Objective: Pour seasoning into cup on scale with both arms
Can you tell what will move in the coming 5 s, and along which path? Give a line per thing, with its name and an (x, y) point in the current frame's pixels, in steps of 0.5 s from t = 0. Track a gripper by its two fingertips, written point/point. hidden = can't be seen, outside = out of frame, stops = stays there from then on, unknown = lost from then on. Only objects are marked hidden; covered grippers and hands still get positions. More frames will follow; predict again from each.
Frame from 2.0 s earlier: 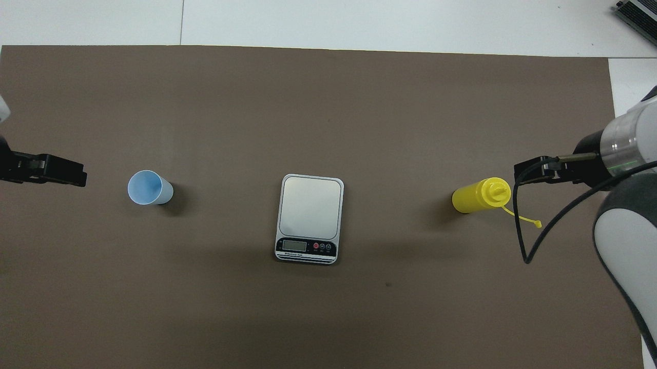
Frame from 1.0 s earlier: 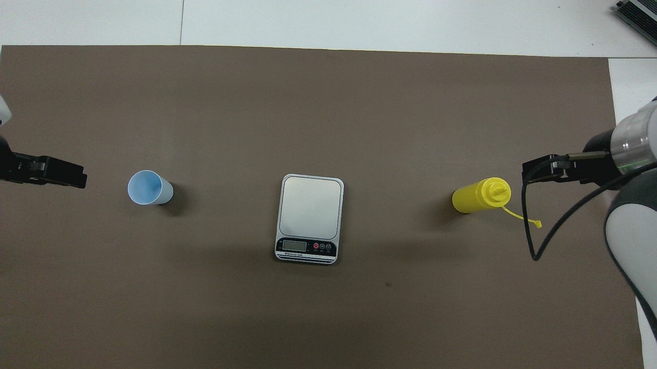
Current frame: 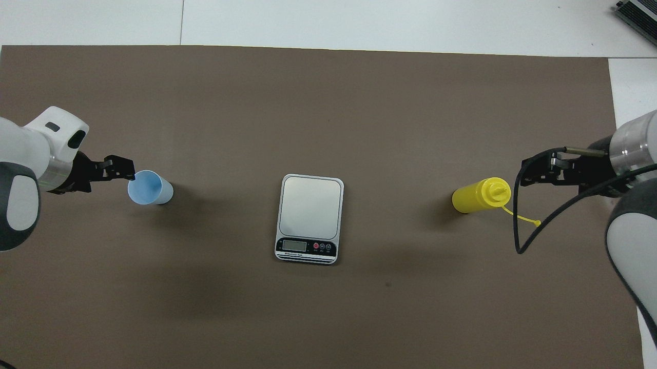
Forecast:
blue cup: (150, 189) (150, 189) (149, 187) (146, 177) (162, 170) (221, 176) (277, 191) (309, 198) (303, 198) stops
robot's left gripper: (127, 173)/(86, 185) (145, 184)/(109, 198) (149, 188)/(120, 200) (146, 192)/(145, 192) (138, 172)/(137, 173) (224, 181)/(223, 182) (284, 197)/(282, 197) (293, 198)/(292, 199) (296, 197)/(284, 199) (287, 179)/(247, 187) (214, 170)/(167, 173)
robot's right gripper: (579, 190)/(525, 180) (580, 189)/(526, 178) (580, 187)/(526, 178) (581, 187)/(527, 178) (584, 187)/(530, 178) (584, 187)/(530, 178) (584, 188)/(530, 179) (605, 189)/(551, 175) (594, 183)/(549, 158) (572, 183)/(542, 149) (533, 185)/(515, 149)

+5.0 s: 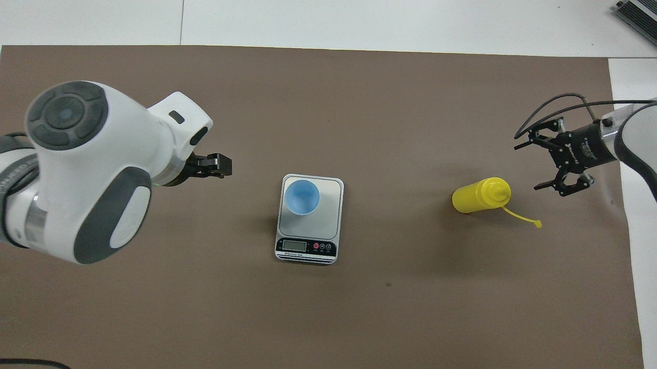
yellow squeeze bottle: (480, 196) (480, 196) (480, 196) (459, 189) (436, 183) (414, 157) (394, 126) (366, 140) (366, 136) (365, 138) (359, 141)
robot's left gripper: (218, 170)/(171, 174) (132, 174)/(77, 167) (86, 167)/(26, 164) (77, 174)/(16, 171) (83, 173)/(23, 170) (85, 173)/(26, 168) (84, 177)/(25, 169) (82, 177)/(23, 169) stops
robot's right gripper: (535, 185)/(516, 149) (501, 206)/(489, 170) (485, 218)/(474, 184) (456, 202)/(449, 178) (440, 196)/(434, 175) (423, 174)/(422, 152) (412, 137)/(411, 113) (376, 147)/(369, 125) (364, 153)/(353, 132) (369, 151)/(355, 132) (363, 154)/(347, 137)

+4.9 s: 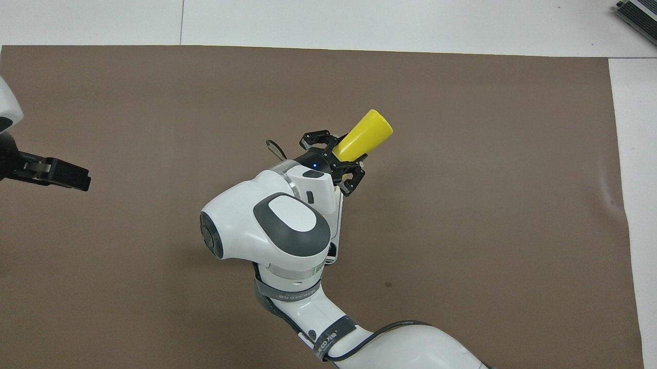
yellow squeeze bottle: (359, 140) (359, 142) (358, 142) (357, 141) (357, 143) (380, 143) (417, 161) (405, 178) (436, 173) (481, 183) (493, 192)
robot's left gripper: (81, 182)/(22, 174) (82, 182)/(23, 174) (77, 183)/(17, 174) (76, 183)/(15, 175) (77, 182)/(16, 175) (77, 180)/(18, 176) (81, 179)/(22, 175) (177, 171)/(125, 175) (267, 182)/(221, 190) (235, 173)/(186, 177) (123, 165)/(66, 163)
robot's right gripper: (363, 155)/(347, 137) (367, 155)/(350, 140) (364, 155)/(346, 140) (364, 155)/(346, 138) (363, 156)/(346, 140) (376, 158)/(362, 138) (411, 178)/(403, 155) (420, 190)/(416, 167) (442, 191)/(438, 169) (477, 196)/(474, 175) (488, 206)/(485, 184)

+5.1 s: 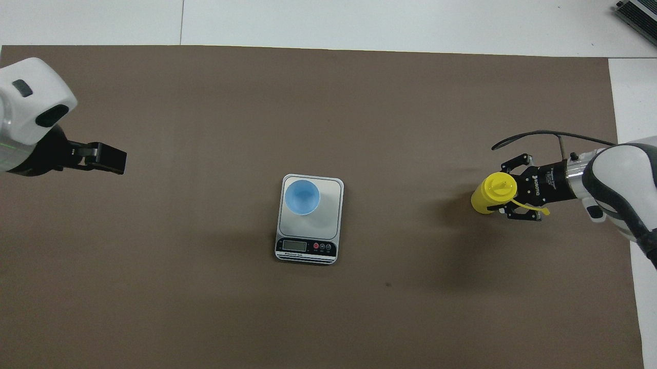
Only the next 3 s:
robot's left gripper: (114, 166)/(56, 163) (94, 167)/(36, 163) stops
robot's right gripper: (488, 207)/(486, 183) (525, 206)/(515, 167) (551, 195)/(524, 160) (571, 184)/(524, 169) (591, 176)/(536, 169) (580, 175)/(523, 171) (580, 186)/(523, 182)

